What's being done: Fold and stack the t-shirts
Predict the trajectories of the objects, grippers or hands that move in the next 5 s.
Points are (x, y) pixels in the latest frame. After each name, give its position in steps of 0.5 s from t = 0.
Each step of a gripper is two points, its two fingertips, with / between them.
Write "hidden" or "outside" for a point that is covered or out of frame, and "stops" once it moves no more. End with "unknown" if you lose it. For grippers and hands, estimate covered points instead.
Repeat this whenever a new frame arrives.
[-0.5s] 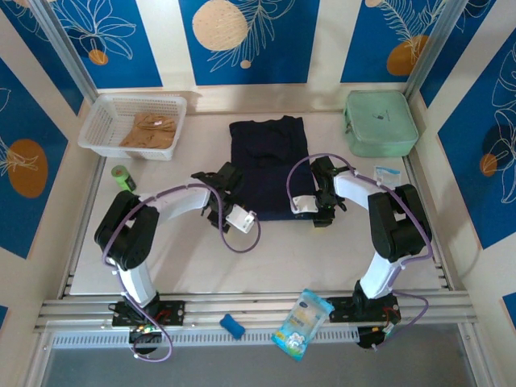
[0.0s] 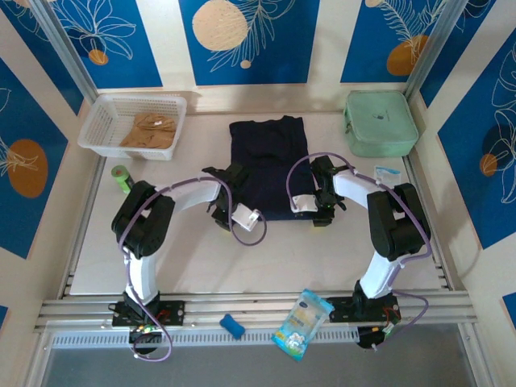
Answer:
dark navy t-shirt: (270, 169) (270, 170) (271, 171) (270, 194) (268, 207) (267, 206) (266, 203) (267, 194) (267, 187) (265, 184) (263, 183)
robot's left gripper: (239, 214)/(231, 226) (237, 215)/(237, 216) (234, 215)/(234, 215) (230, 233)/(230, 234) (220, 238)/(220, 238) (220, 203)/(220, 204) (228, 177)/(228, 178) (233, 168)/(233, 169) (231, 175)/(231, 175) (226, 175)/(226, 177) (196, 120)/(213, 140)
robot's right gripper: (318, 223)/(316, 211) (316, 217)/(315, 211) (315, 216)/(315, 216) (318, 235)/(318, 235) (322, 244)/(322, 244) (317, 205)/(317, 205) (315, 189)/(315, 189) (313, 178)/(313, 178) (307, 166)/(307, 166) (296, 165)/(299, 159) (303, 139)/(317, 133)

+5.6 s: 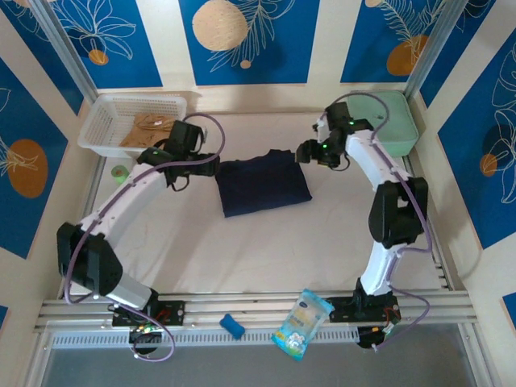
dark navy t-shirt: (263, 183) (263, 183) (263, 181) (263, 156) (262, 144) stops
robot's left gripper: (189, 160)/(212, 162) (207, 190)/(225, 190) (222, 190)/(232, 190) (231, 160)/(232, 160) (230, 145)/(230, 145) (215, 132)/(237, 139) (186, 63)/(218, 71) (154, 140)/(188, 146) (145, 201)/(175, 204) (152, 179)/(180, 181) (152, 181)/(180, 183)
robot's right gripper: (302, 161)/(319, 163) (294, 182)/(310, 183) (296, 185)/(301, 186) (296, 164)/(296, 164) (295, 148)/(296, 148) (291, 138)/(306, 142) (309, 101)/(334, 105) (337, 154)/(365, 156) (329, 192)/(353, 193) (325, 179)/(350, 176) (324, 181)/(349, 178)

